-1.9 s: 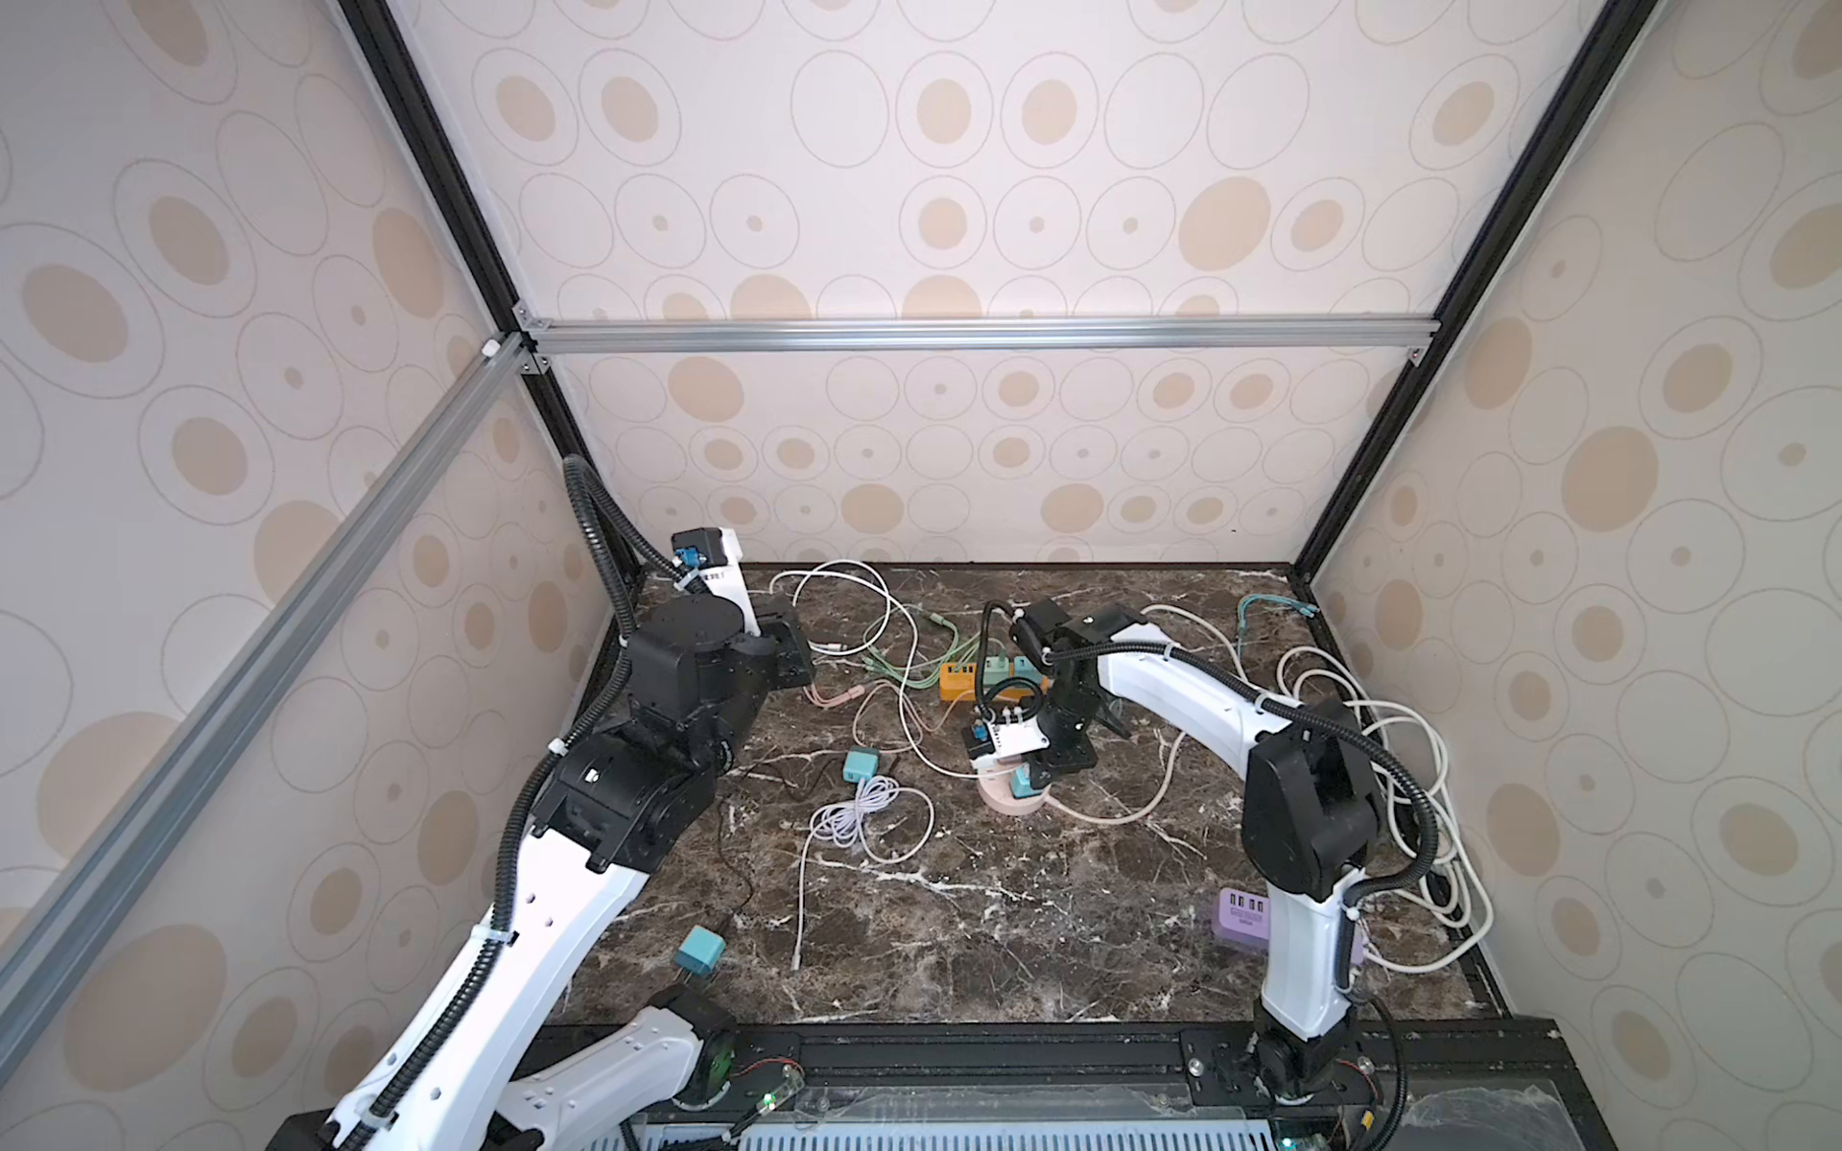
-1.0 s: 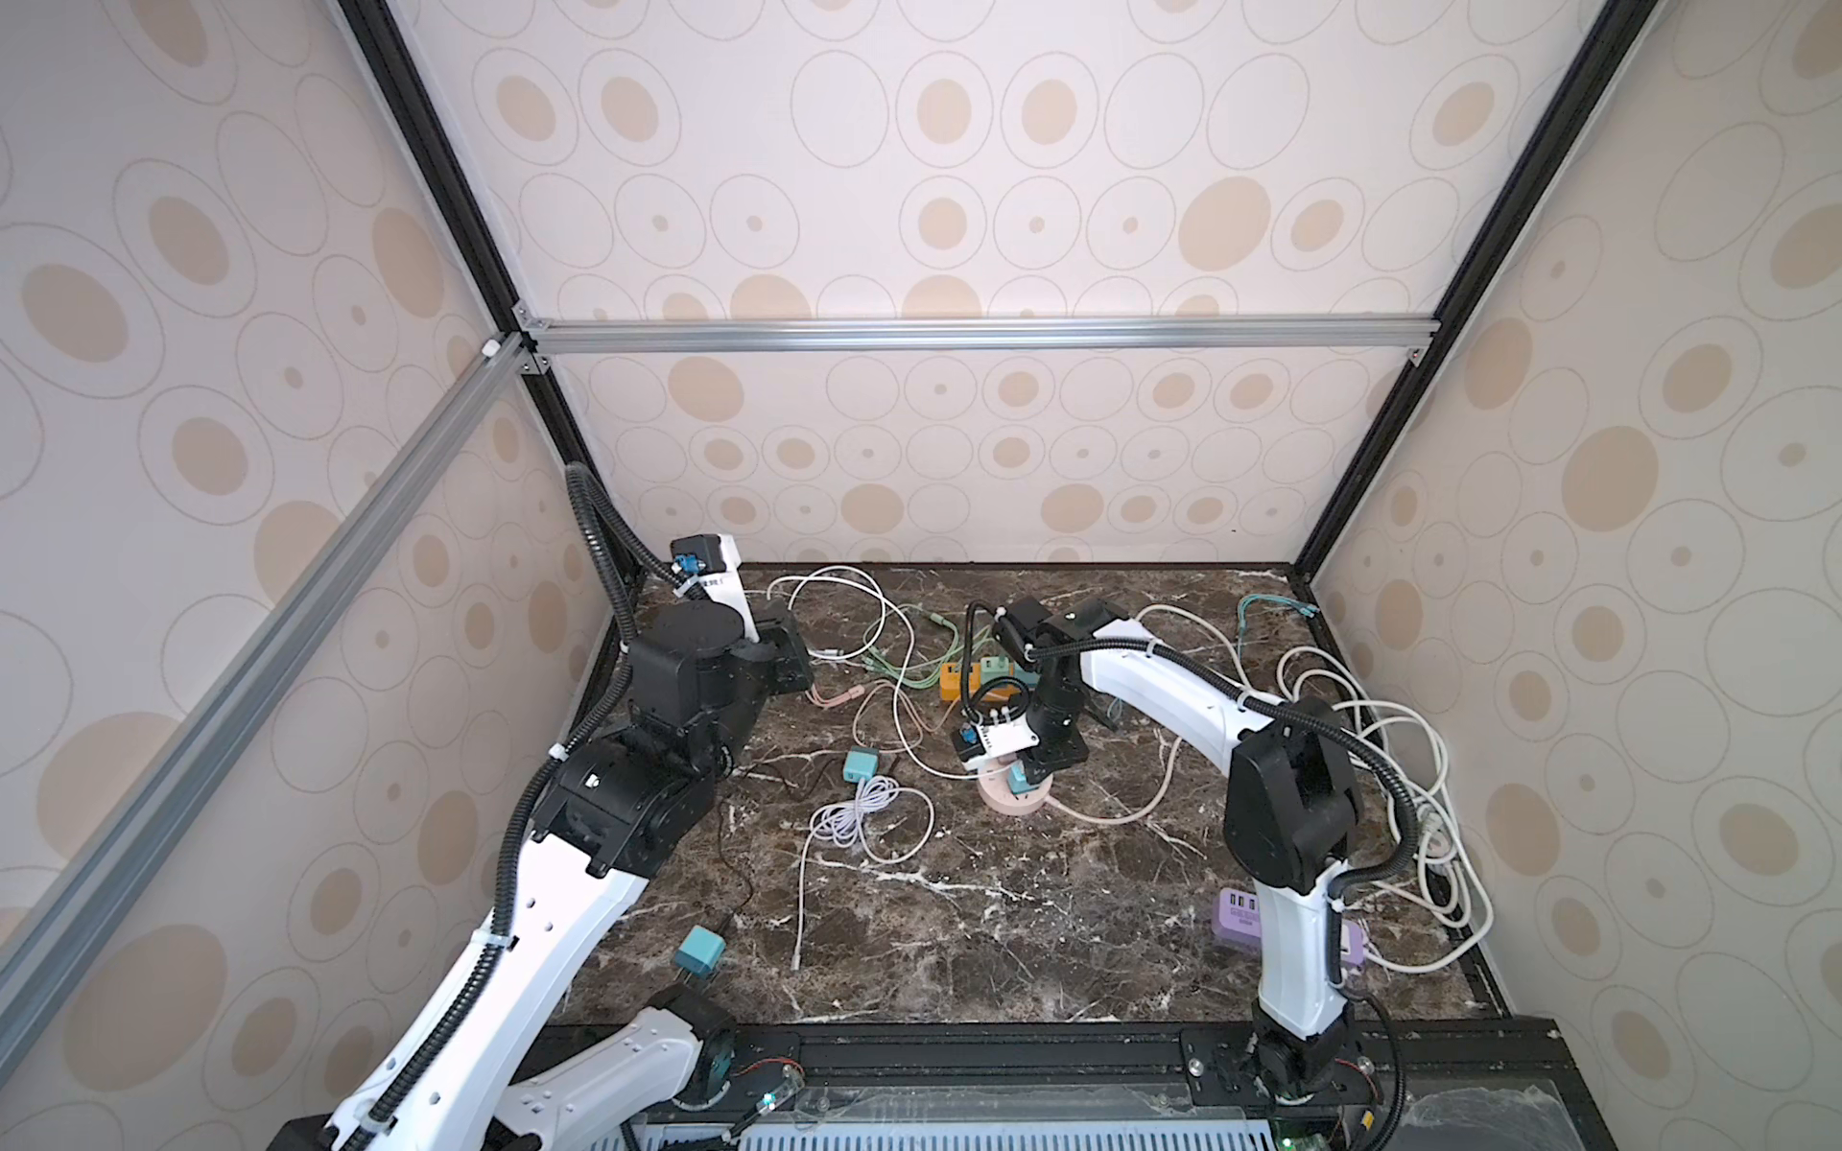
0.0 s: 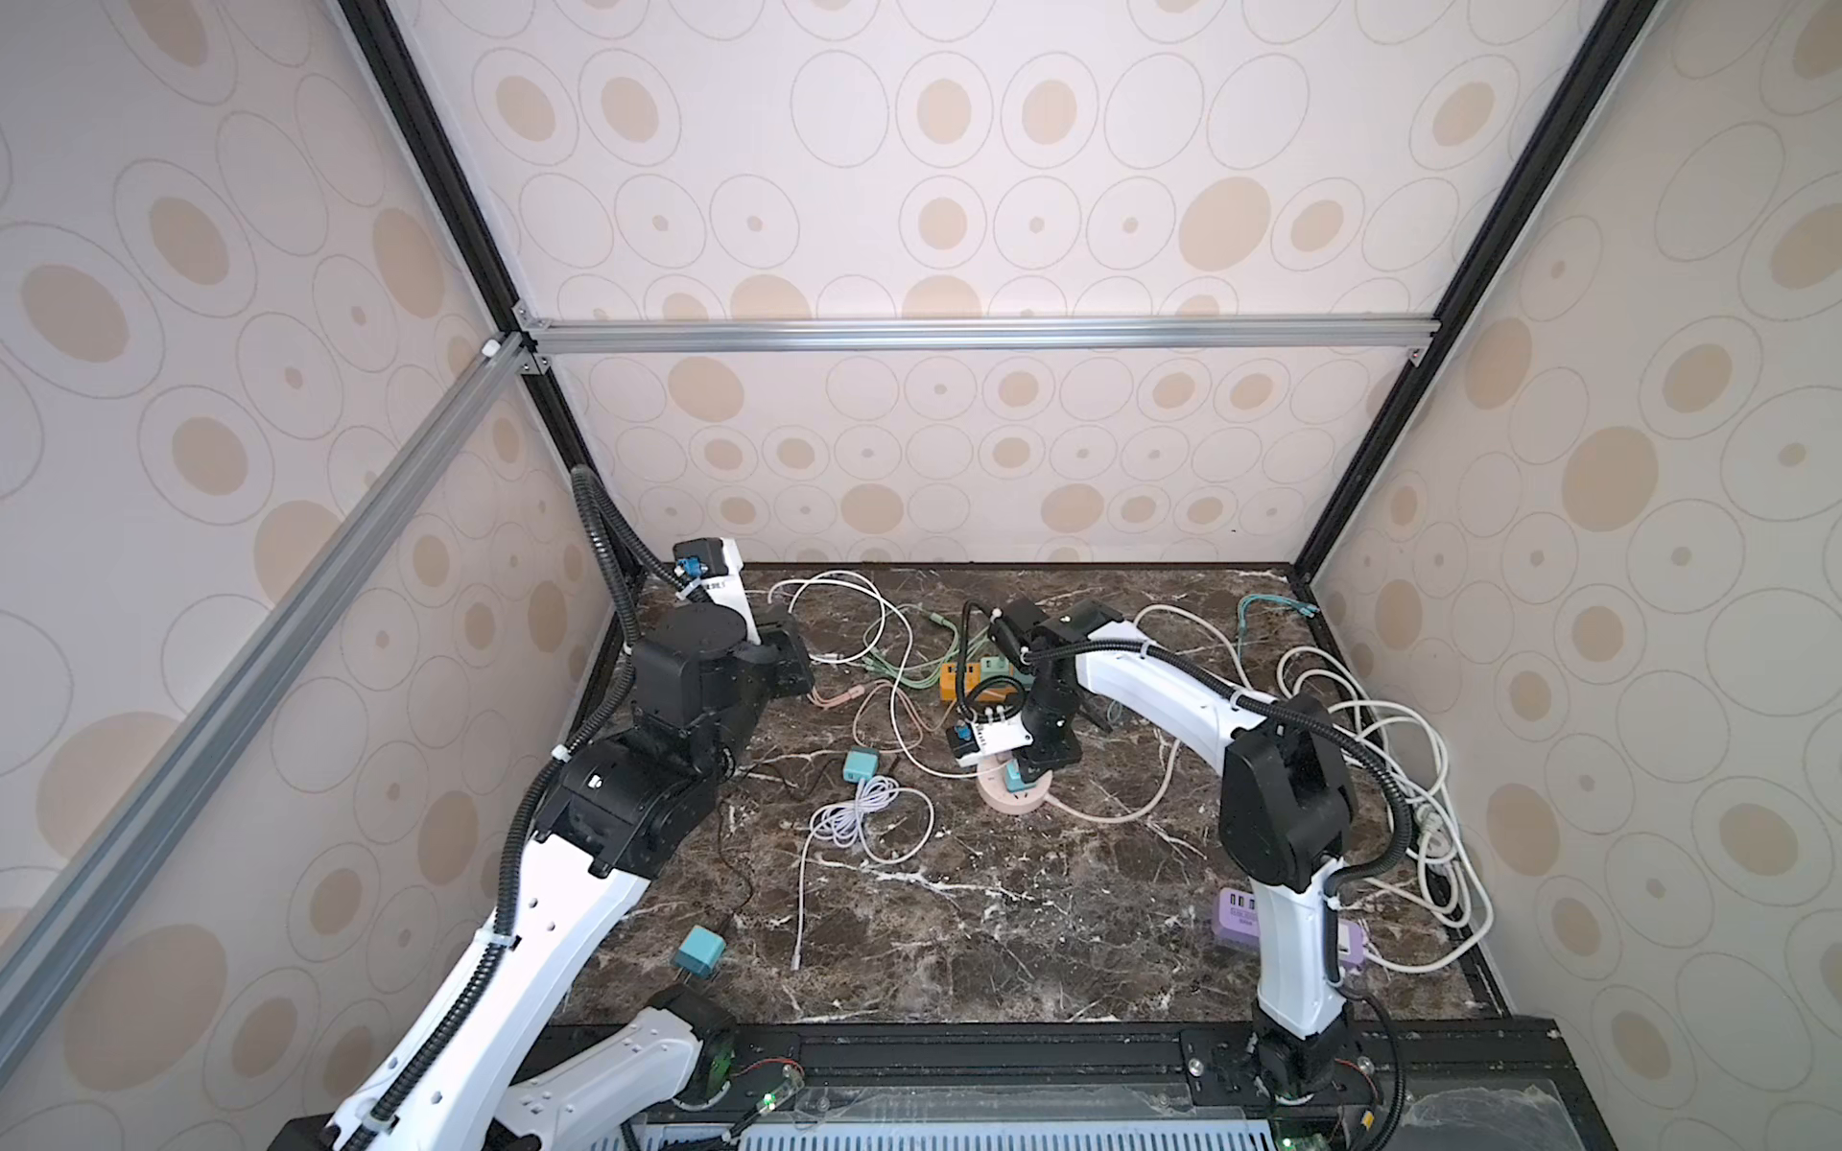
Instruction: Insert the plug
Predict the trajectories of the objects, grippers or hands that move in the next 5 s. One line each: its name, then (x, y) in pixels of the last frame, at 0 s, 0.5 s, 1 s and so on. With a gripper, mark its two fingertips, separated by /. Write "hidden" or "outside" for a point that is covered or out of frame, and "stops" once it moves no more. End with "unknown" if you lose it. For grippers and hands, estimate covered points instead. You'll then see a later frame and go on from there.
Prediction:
thin white cable: (849, 624) (853, 639) (854, 652) (899, 655) (1018, 687) (1139, 779) (1151, 806) (1135, 820) (1108, 884) (1097, 915) (1097, 915)
robot's left gripper: (778, 608)/(781, 608) (778, 612)/(780, 612) (789, 643)/(791, 642) (799, 638)/(801, 638) (1079, 684)/(1080, 685) (1223, 707)/(1224, 708) (1194, 700)/(1212, 757) (1178, 678)/(1181, 754) (1137, 746)/(1121, 819) (1114, 651)/(1144, 733) (1071, 726)/(1111, 803)
robot's right gripper: (1026, 779)/(1020, 763) (1026, 788)/(1021, 772) (1024, 786)/(1019, 769) (1048, 786)/(1049, 712) (1225, 674)/(1309, 680) (1277, 705)/(1353, 746) (1276, 727)/(1351, 770) (1290, 799)/(1355, 863) (1301, 823)/(1348, 900) (1292, 868)/(1323, 952) (1272, 892)/(1294, 970)

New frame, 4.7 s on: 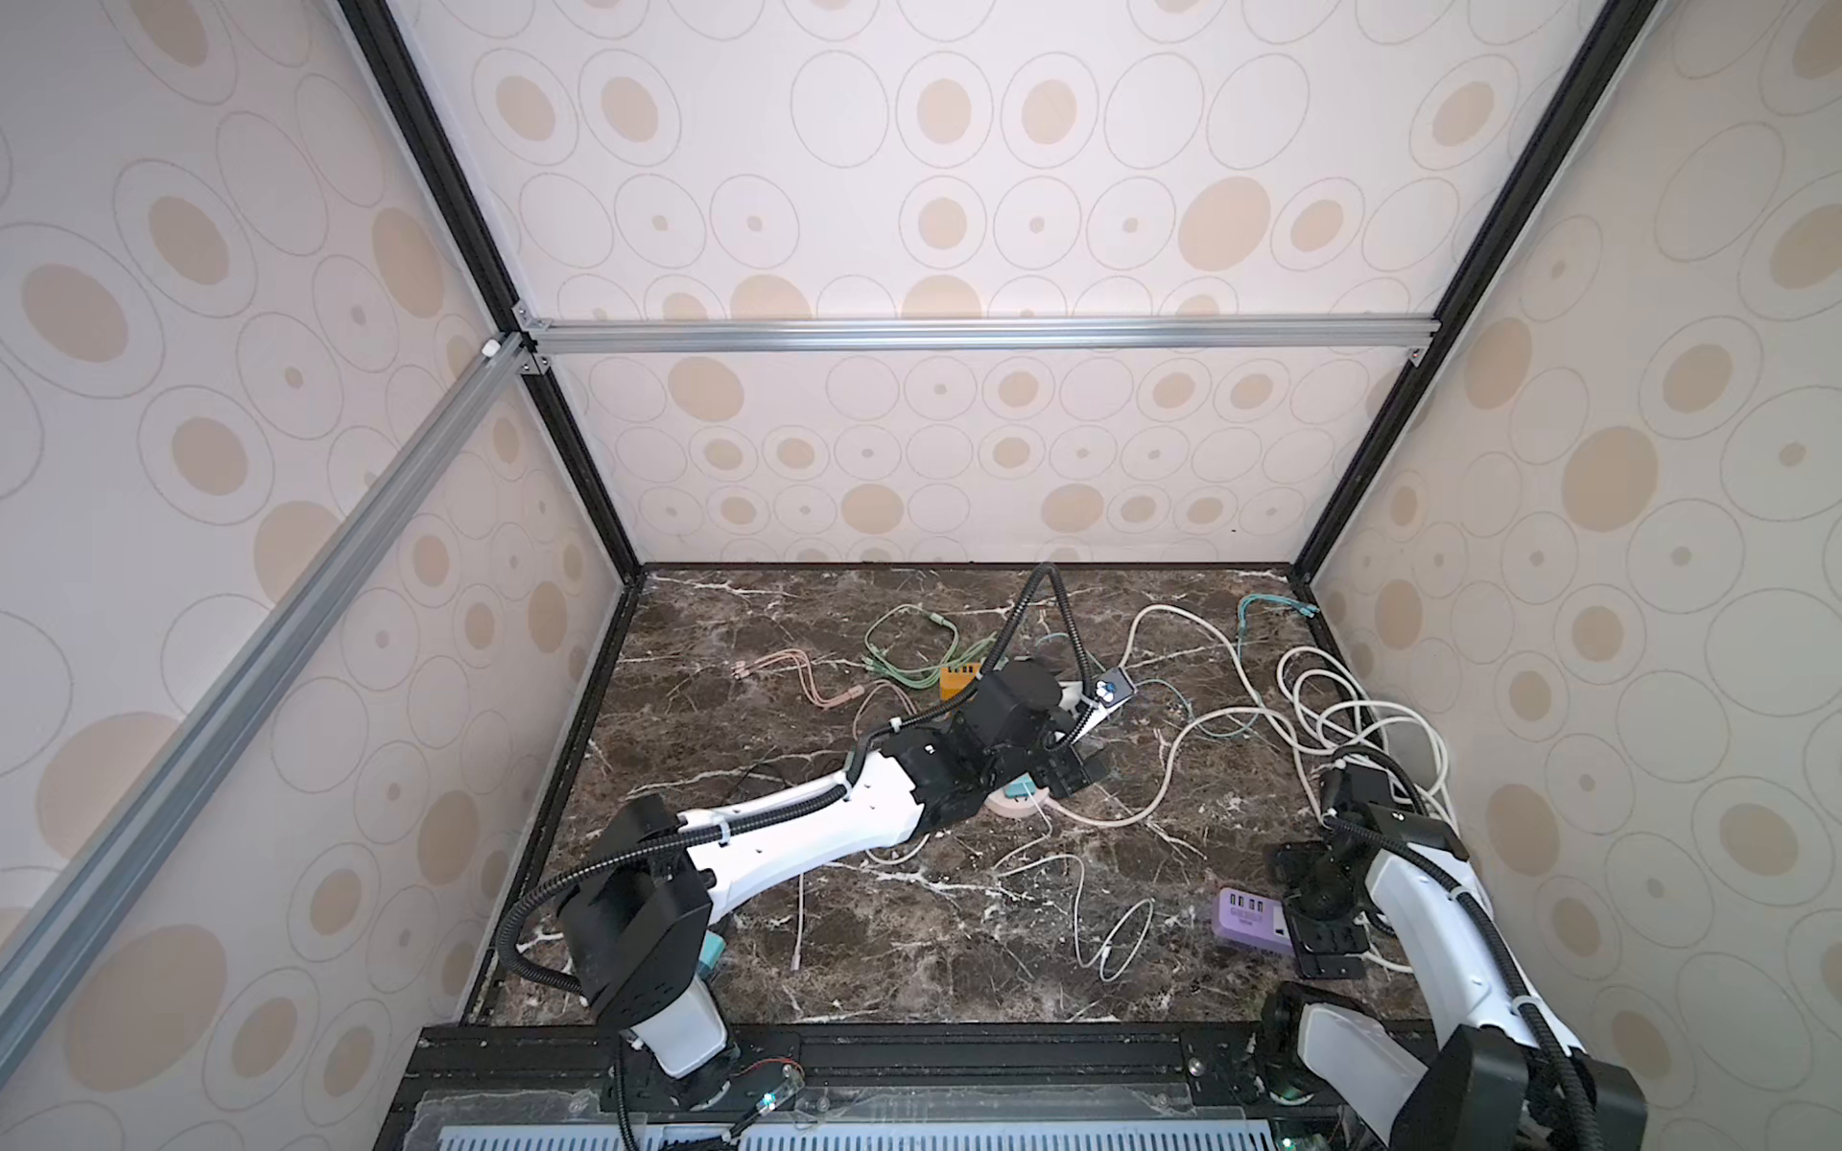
purple power strip: (1289, 927) (1289, 927) (1285, 926) (1255, 921) (1170, 905) (1087, 885) (1039, 872) stops
robot's left gripper: (1065, 671)/(1108, 744) (1124, 801)/(1155, 887) (1124, 899)/(1131, 926) (1012, 716)/(1013, 717) (828, 591)/(829, 591) (769, 604)/(782, 602) (743, 600)/(804, 591) (758, 614)/(832, 603) (735, 730)/(809, 712) (776, 799)/(836, 785) (807, 786)/(869, 779)
robot's right gripper: (1277, 888)/(1302, 972) (1268, 899)/(1287, 968) (1258, 909)/(1268, 960) (1226, 903)/(1236, 945) (1150, 896)/(1163, 937) (1041, 865)/(1057, 902) (1005, 844)/(1032, 902) (1072, 779)/(1118, 841) (1068, 801)/(1130, 830) (1034, 814)/(1092, 835) (1017, 805)/(1069, 827)

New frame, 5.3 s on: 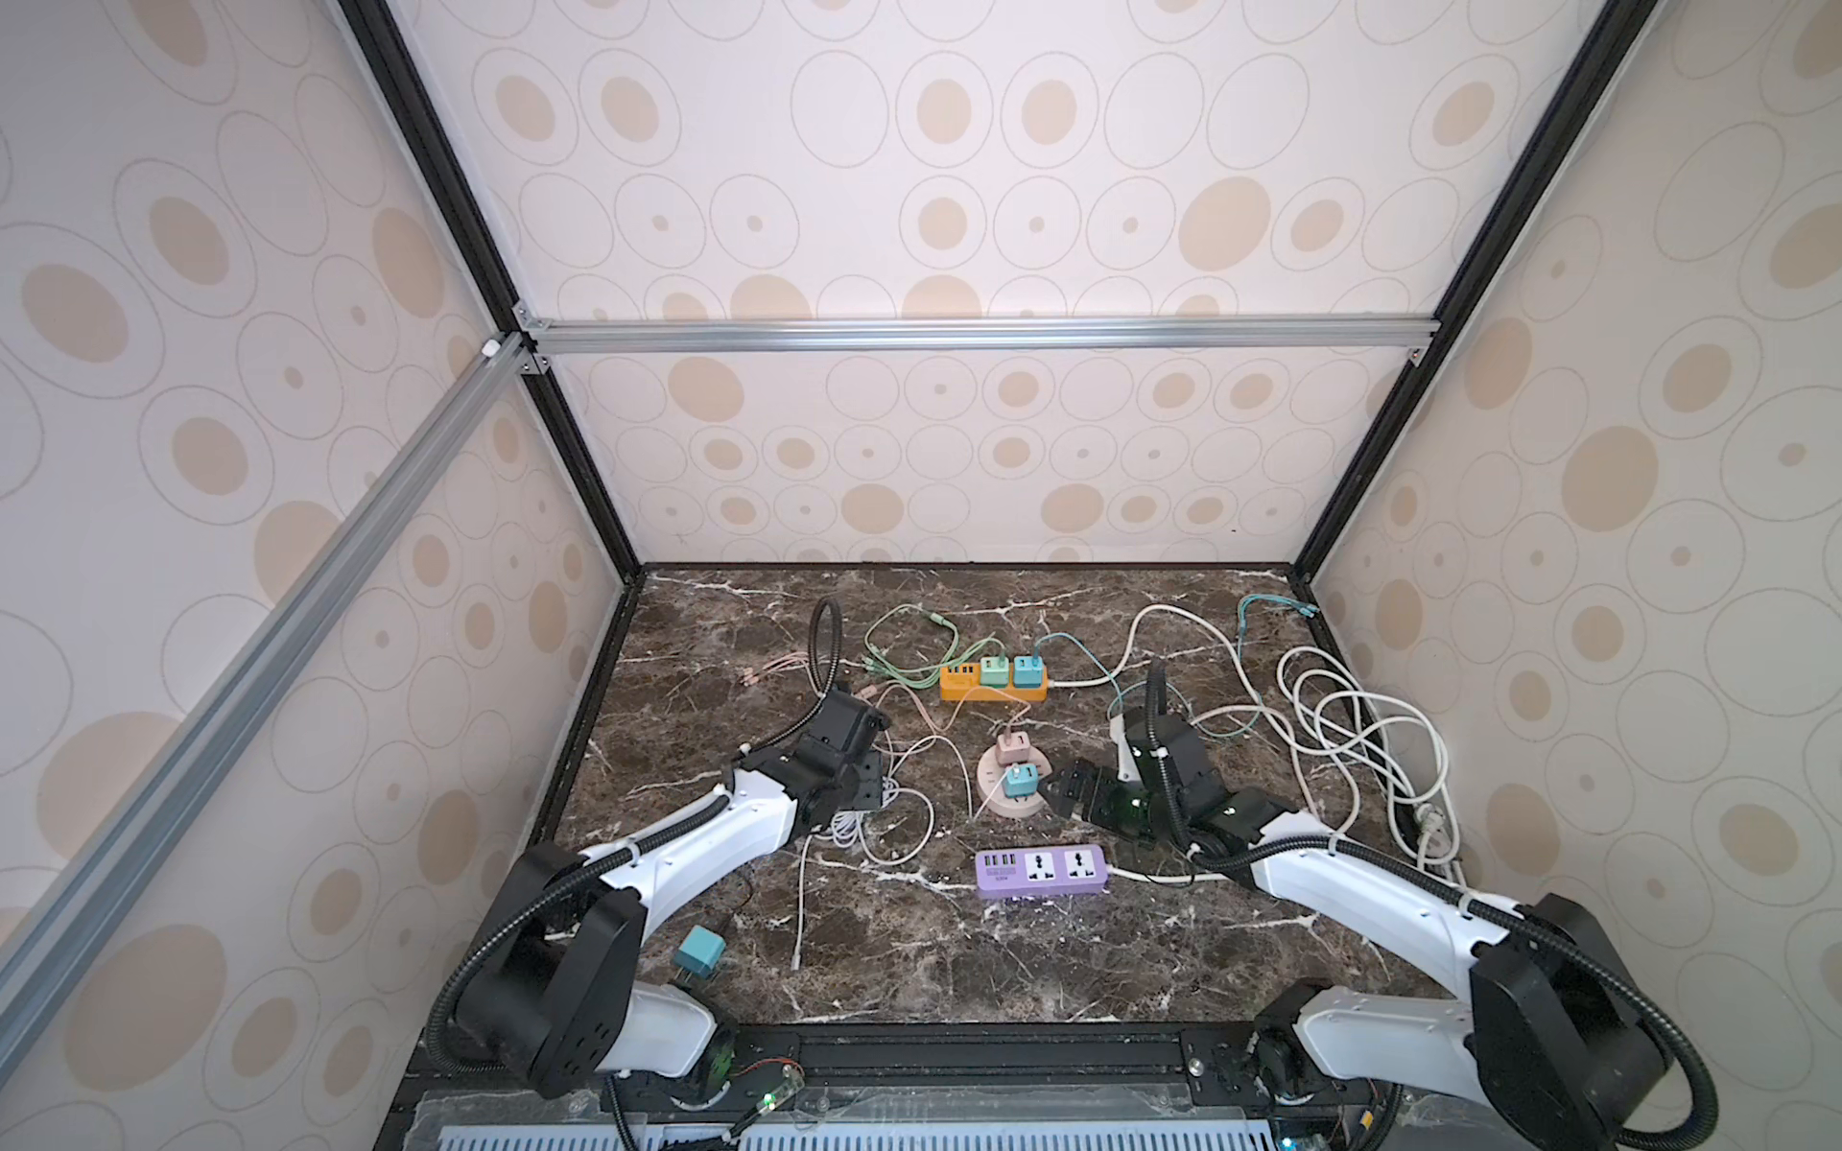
teal charger plug: hidden hidden hidden (861, 765) (861, 726) (861, 710) (857, 712) (853, 717) stops
robot's left gripper: (831, 776)/(872, 775) (847, 748)/(881, 751) (847, 750)/(879, 755) (848, 745)/(875, 750) (837, 715)/(867, 715) (837, 696)/(860, 680) (820, 708)/(826, 680) (838, 723)/(837, 694) stops
robot's right gripper: (1041, 787)/(1098, 811) (1058, 785)/(1116, 811) (1063, 785)/(1123, 811) (1064, 786)/(1125, 809) (1031, 771)/(1092, 778) (939, 786)/(991, 752) (844, 867)/(871, 804) (816, 791)/(852, 757) (823, 758)/(857, 731) (842, 755)/(876, 727) (830, 731)/(864, 707)

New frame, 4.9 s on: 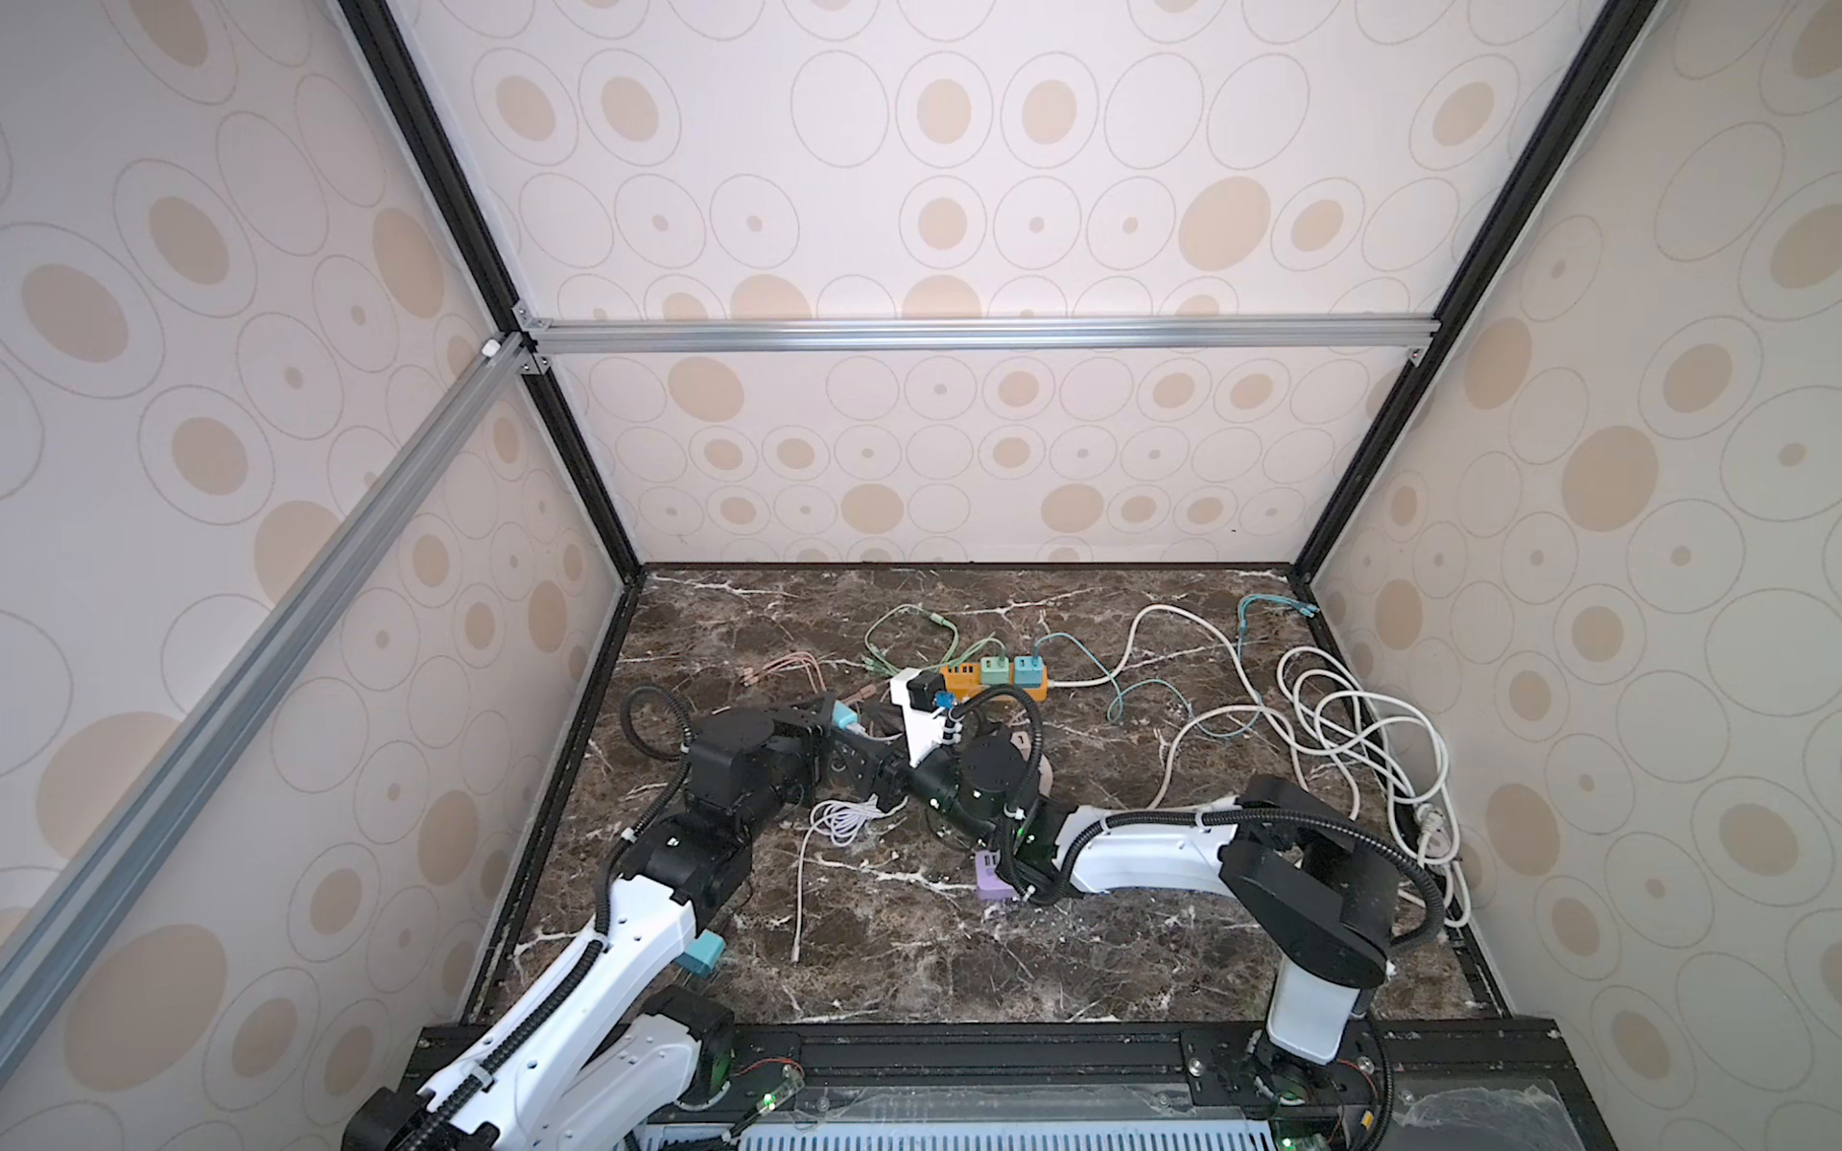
teal charger plug: (846, 722) (843, 719) (884, 738) (915, 775) (924, 817) (933, 845) (947, 863) (975, 867) (1024, 855) (1049, 849) (1048, 852)
bundled white cable: (846, 820) (849, 817) (870, 819) (885, 822) (896, 823) (904, 819) (889, 804) (858, 772) (843, 732) (833, 713) (835, 719)
robot's left gripper: (833, 727)/(832, 699) (832, 725)/(831, 697) (801, 739)/(836, 688) (798, 780)/(865, 756) (831, 845)/(892, 840) (848, 830)/(892, 827) (863, 820)/(865, 820) (816, 792)/(817, 791) (769, 716)/(771, 716) (791, 718)/(793, 718) (809, 724)/(811, 724)
robot's right gripper: (829, 731)/(863, 706) (826, 721)/(842, 709) (885, 733)/(895, 723) (922, 756)/(928, 744) (921, 816)/(922, 801) (934, 845)/(933, 831) (950, 863)/(948, 847) (964, 878)/(961, 863) (1020, 878)/(1017, 863) (1052, 858)/(1050, 842) (1050, 859)/(1048, 843)

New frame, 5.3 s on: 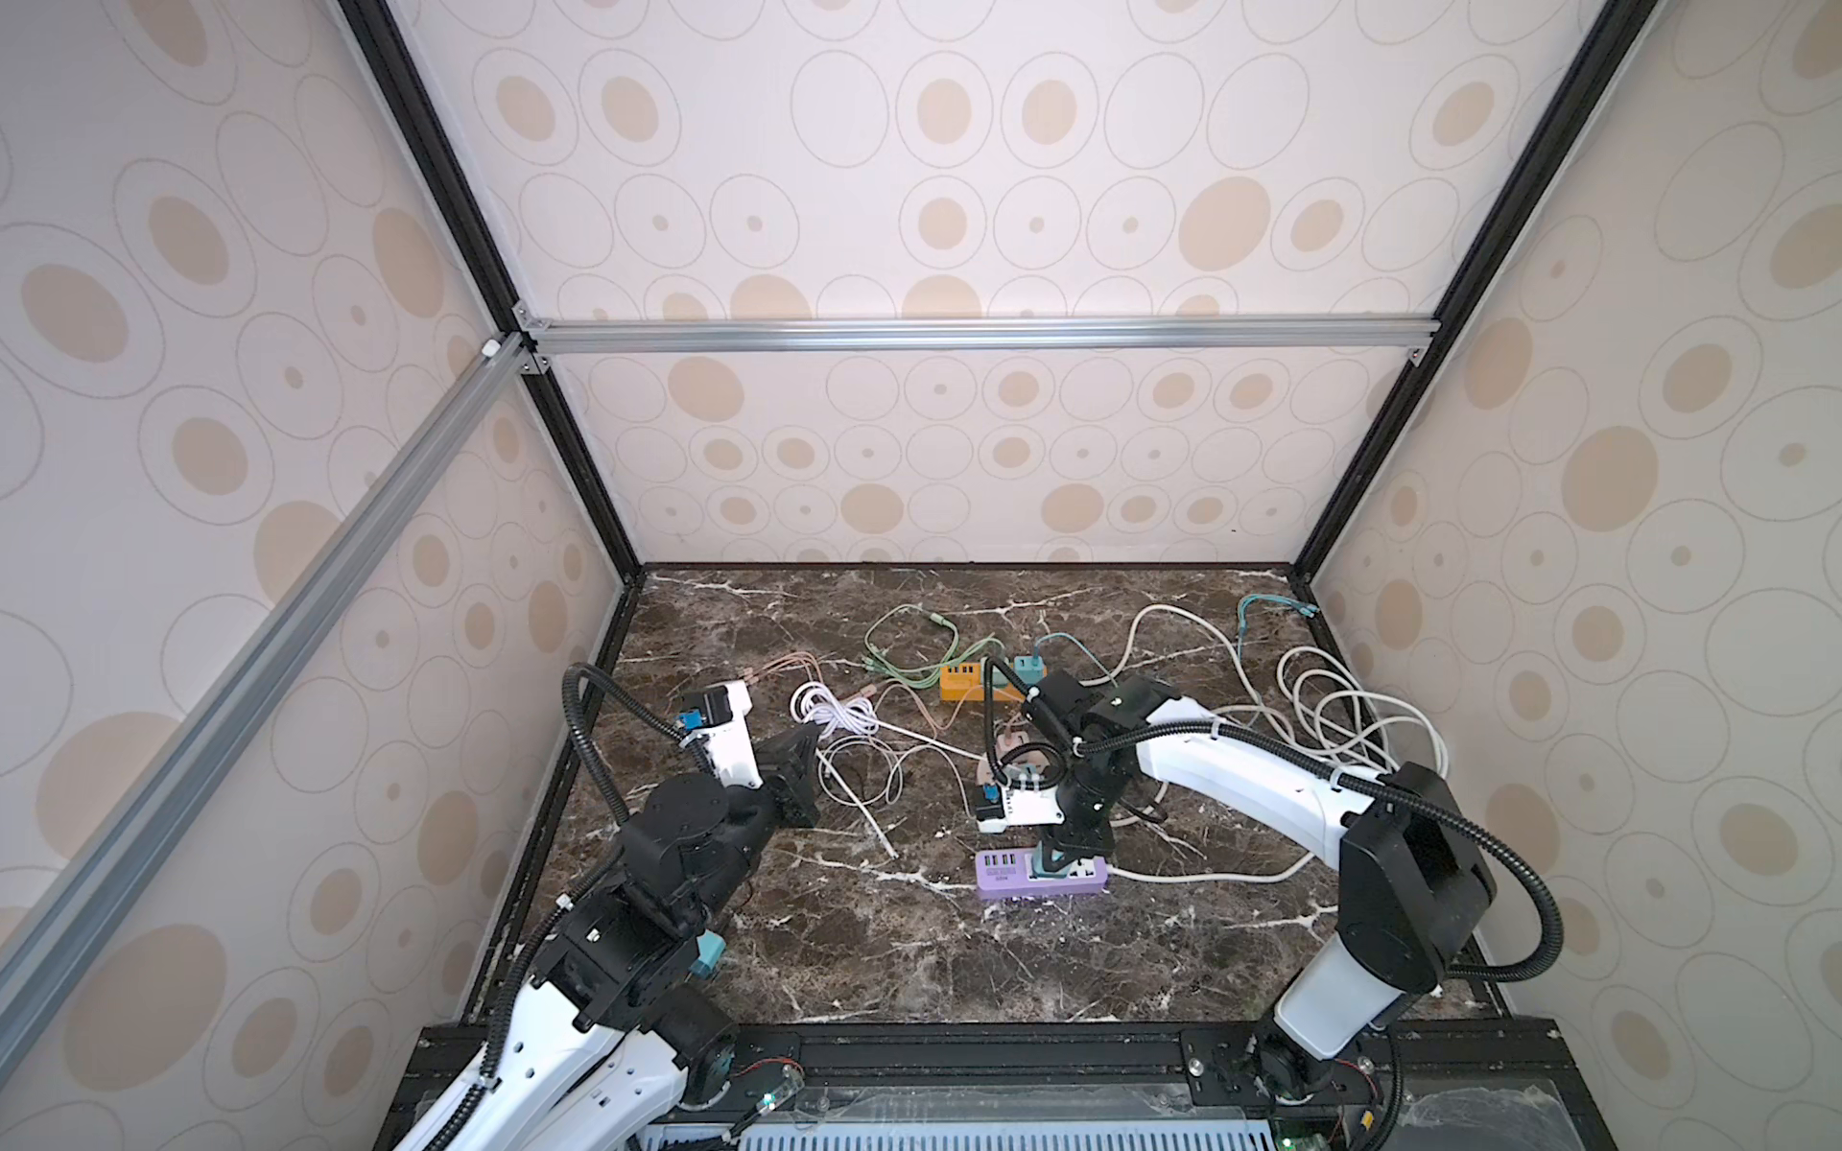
bundled white cable: (838, 722) (838, 722) (838, 723) (838, 725) (838, 726) (838, 727) (828, 734) (780, 761) (762, 793) (781, 845) (789, 858)
robot's left gripper: (815, 727)/(817, 727) (817, 727)/(818, 727) (817, 729)/(819, 729) (819, 732)/(821, 732) (819, 732)/(821, 732) (819, 732)/(821, 732) (807, 740)/(808, 740) (737, 770)/(738, 769) (726, 803)/(727, 802) (748, 852)/(750, 851) (700, 840)/(773, 797)
robot's right gripper: (1049, 865)/(1046, 849) (1044, 871)/(1041, 855) (1044, 870)/(1041, 854) (1045, 870)/(1041, 854) (1045, 864)/(1041, 847) (1042, 870)/(1038, 855) (1041, 877)/(1037, 861) (1017, 869)/(1014, 853) (1022, 891)/(1017, 811) (1050, 810)/(1077, 733) (1041, 776)/(1081, 706)

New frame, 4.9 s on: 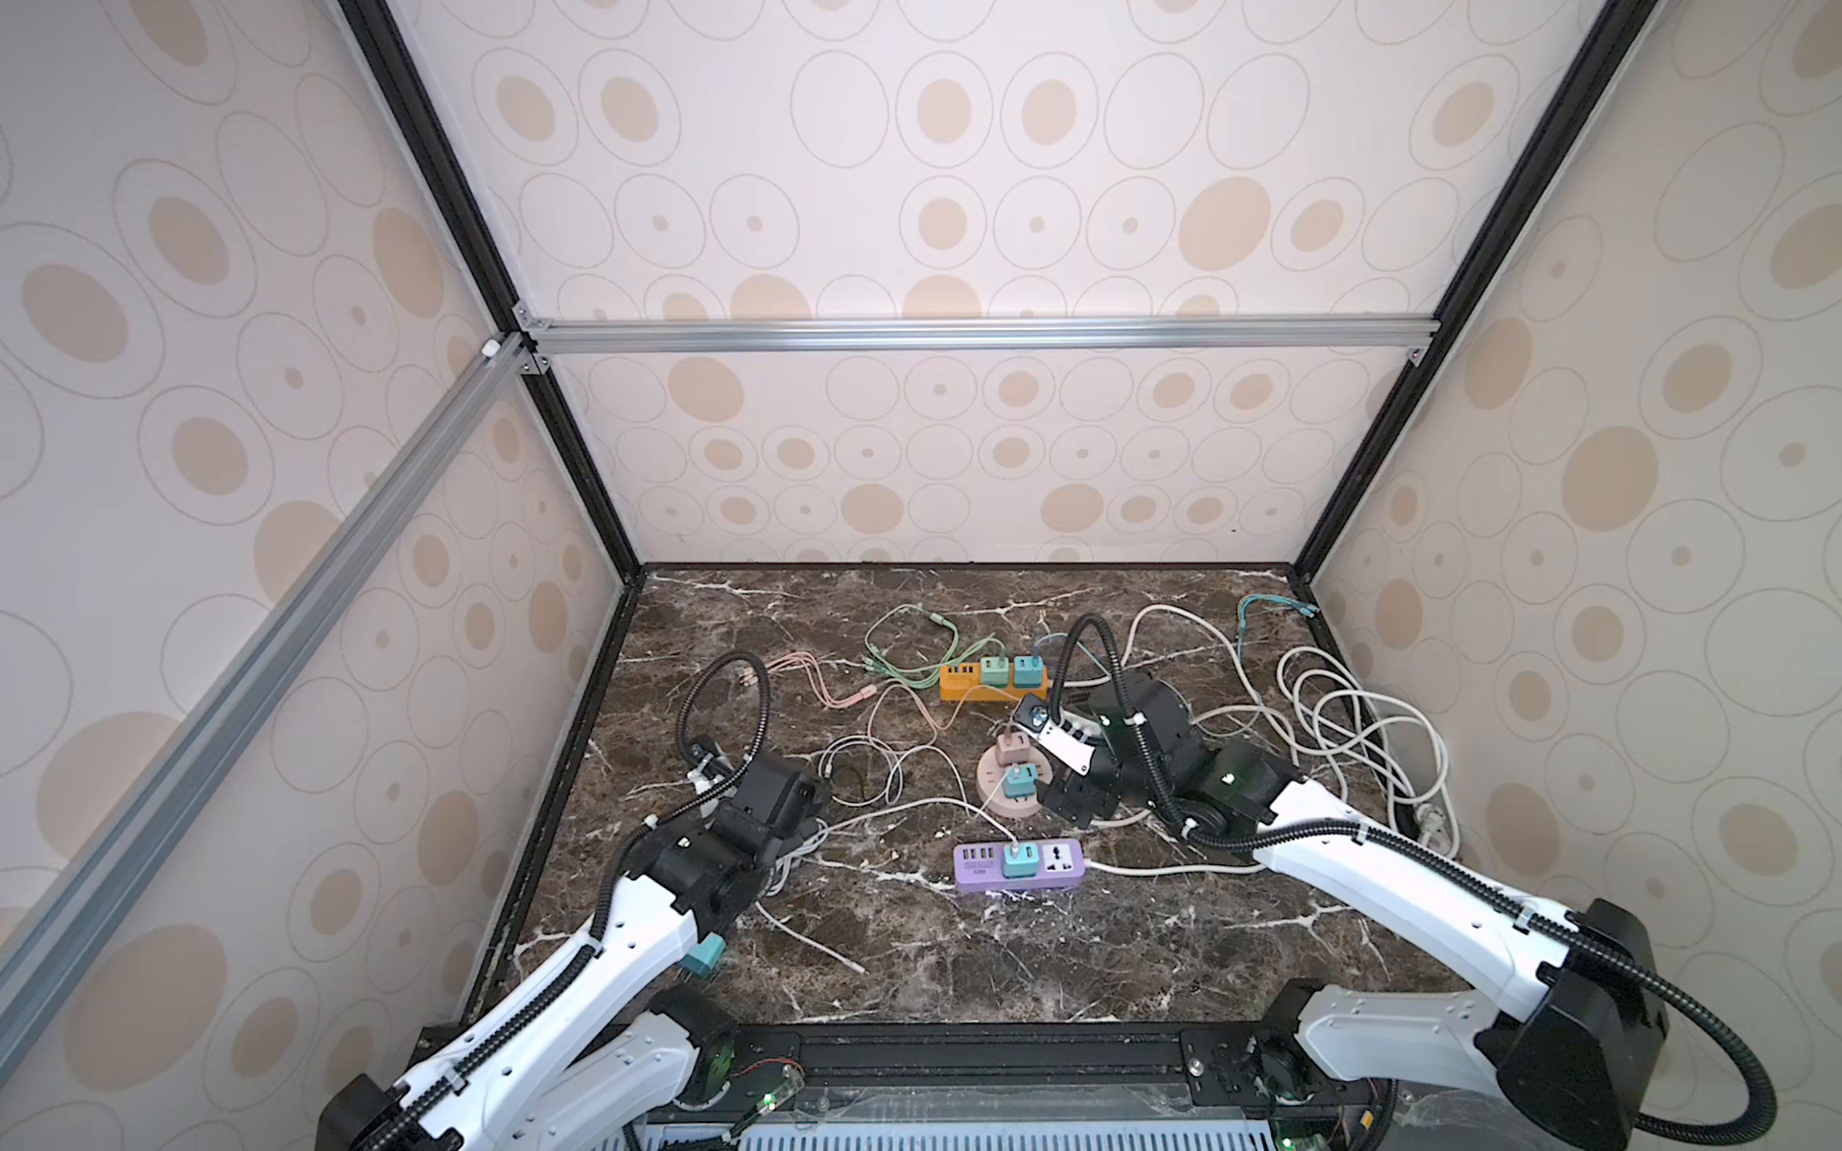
teal charger plug: (699, 950) (705, 950) (722, 954) (727, 952) (728, 950) (728, 950) (728, 950) (731, 926) (736, 886) (740, 855) hidden
robot's left gripper: (710, 841)/(784, 800) (665, 907)/(716, 836) (685, 967)/(726, 891) (714, 873)/(754, 806) (701, 898)/(762, 862) (715, 931)/(766, 924) (734, 936)/(770, 928) (737, 917)/(755, 915) (739, 860)/(741, 860) (719, 802)/(773, 786) (699, 866)/(744, 838)

